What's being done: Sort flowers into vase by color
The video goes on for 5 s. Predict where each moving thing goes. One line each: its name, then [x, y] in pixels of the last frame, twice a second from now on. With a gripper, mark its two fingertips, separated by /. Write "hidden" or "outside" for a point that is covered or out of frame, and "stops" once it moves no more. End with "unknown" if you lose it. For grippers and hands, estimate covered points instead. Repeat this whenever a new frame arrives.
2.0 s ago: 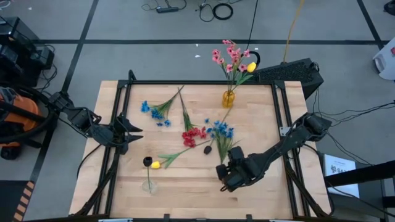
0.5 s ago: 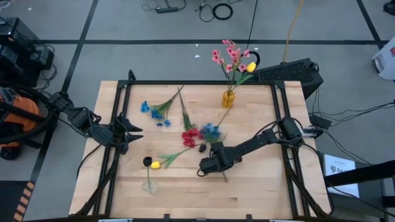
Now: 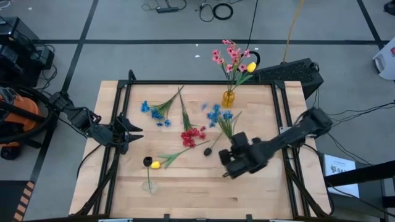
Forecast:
blue flower bunch: [225, 126] [186, 125] [187, 135] [175, 147] [155, 159] [136, 171] [138, 170] [148, 163] [149, 167] stops
robot's right gripper: [234, 145]/[234, 145] [201, 143]/[201, 142] [191, 147]/[191, 147] [162, 165]/[162, 165] [145, 176]/[145, 176] [144, 179]/[144, 179] [144, 179]/[144, 177] [144, 179]/[144, 176] [146, 182]/[145, 179] [148, 181]/[148, 178] [148, 181]/[148, 177]

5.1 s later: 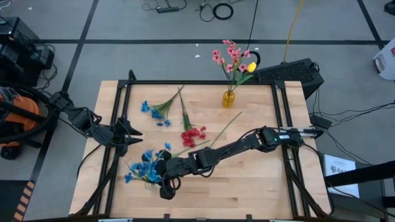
robot's left gripper: [143, 135]/[143, 140] [143, 135]/[143, 141] [142, 136]/[143, 142] [143, 137]/[144, 142] [138, 136]/[140, 140] [136, 132]/[139, 135] [148, 122]/[151, 126] [159, 108]/[161, 112] [175, 105]/[176, 110] [182, 113]/[179, 117] [187, 114]/[183, 117]
robot's right gripper: [148, 181]/[148, 176] [154, 186]/[154, 178] [169, 183]/[170, 176] [198, 192]/[199, 189] [212, 196]/[213, 193] [219, 181]/[220, 180] [215, 161]/[216, 160] [214, 153]/[216, 152] [226, 148]/[228, 147] [229, 151]/[230, 149] [228, 153]/[230, 151]

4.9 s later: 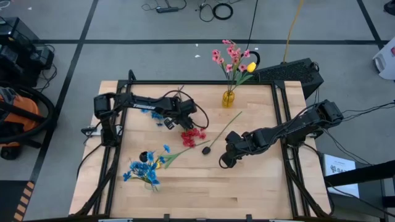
red flower bunch: [190, 125] [191, 125] [198, 108] [203, 91] [210, 89] [216, 88] [220, 89] [225, 91] [226, 88] [227, 86] [229, 81]
robot's left gripper: [186, 114]/[182, 117] [186, 118]/[182, 120] [194, 116]/[193, 116] [198, 97]/[198, 97] [196, 94]/[196, 94] [219, 99]/[219, 99] [226, 102]/[226, 103] [226, 103]/[226, 103] [227, 104]/[227, 105] [224, 103]/[224, 107] [206, 94]/[206, 100]
robot's right gripper: [229, 153]/[230, 151] [228, 153]/[229, 151] [232, 151]/[233, 150] [237, 132]/[238, 131] [233, 121]/[234, 120] [233, 109]/[234, 107] [226, 114]/[227, 111] [221, 114]/[223, 107] [220, 112]/[220, 111] [220, 111]/[220, 111] [226, 96]/[226, 96]

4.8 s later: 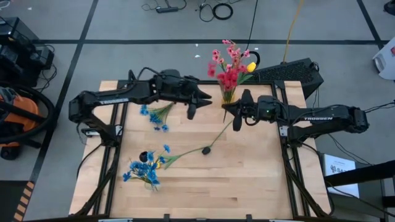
red flower bunch: [228, 84] [230, 76] [232, 68] [234, 64] [233, 64] [232, 64] [246, 63] [239, 69] [229, 70] [225, 70] [215, 75]
amber glass vase: [228, 99] [228, 99] [228, 99] [227, 99] [225, 101] [222, 102] stops
pink flower bunch: [231, 65] [231, 65] [231, 65] [230, 66] [227, 69] [225, 73] [228, 67] stops
yellow tulip: [242, 80] [242, 80] [242, 80] [241, 80] [238, 81] [235, 83] [236, 85] [236, 86] [236, 85] [235, 84] [232, 85]
robot's left gripper: [212, 97]/[213, 102] [192, 94]/[193, 98] [177, 98]/[178, 101] [173, 95]/[173, 98] stops
robot's right gripper: [222, 106]/[222, 106] [232, 84]/[232, 84] [228, 76]/[228, 76] [228, 76]/[228, 76] [223, 81]/[223, 81] [224, 78]/[224, 78] [231, 76]/[231, 76] [227, 85]/[227, 85] [222, 84]/[222, 84] [220, 86]/[220, 86] [217, 92]/[217, 92]

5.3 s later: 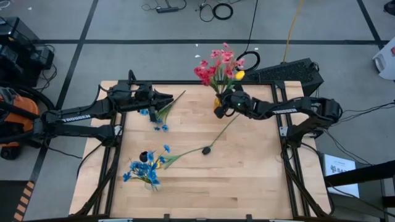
robot's left gripper: [173, 96]/[173, 99] [173, 96]/[173, 99] [173, 96]/[173, 99] [173, 96]/[173, 99] [172, 100]/[173, 103] [172, 101]/[173, 104] [171, 99]/[172, 102] [162, 94]/[164, 96] [165, 105]/[167, 106] [165, 105]/[167, 107] [165, 112]/[167, 113]
robot's right gripper: [216, 95]/[216, 95] [217, 95]/[218, 93] [221, 94]/[224, 90] [222, 107]/[224, 102] [223, 122]/[223, 117] [218, 132]/[218, 129] [216, 135]/[215, 132] [219, 135]/[218, 132] [218, 133]/[218, 129] [215, 136]/[214, 132] [217, 145]/[216, 142]

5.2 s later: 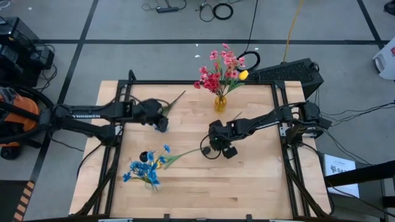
blue flower bunch: [146, 170] [146, 170] [146, 170] [146, 170] [146, 170] [146, 170] [146, 170] [146, 170] [145, 170] [142, 170] [138, 170]
black tulip: [220, 135] [220, 134] [222, 141] [223, 147] [215, 148] [220, 163] [187, 183] [152, 188] [142, 179] [140, 178] [138, 176]
black tulip: [147, 168] [147, 168] [147, 168] [147, 168] [147, 168] [147, 168] [147, 168] [147, 168] [146, 169] [142, 169] [139, 170]
robot's left gripper: [166, 117]/[168, 118] [165, 128]/[167, 131] [157, 132]/[158, 134] [153, 131]/[154, 134] [151, 135]/[152, 138] [148, 135]/[148, 138] [152, 137]/[151, 141] [149, 138]/[149, 142] [145, 137]/[144, 141] stops
robot's right gripper: [217, 144]/[215, 141] [215, 144]/[214, 141] [215, 143]/[215, 143] [215, 143]/[216, 143] [211, 146]/[211, 146] [217, 162]/[217, 162] [188, 184]/[188, 184] [144, 190]/[144, 190] [137, 174]/[137, 174] [135, 169]/[135, 169] [136, 175]/[136, 173]

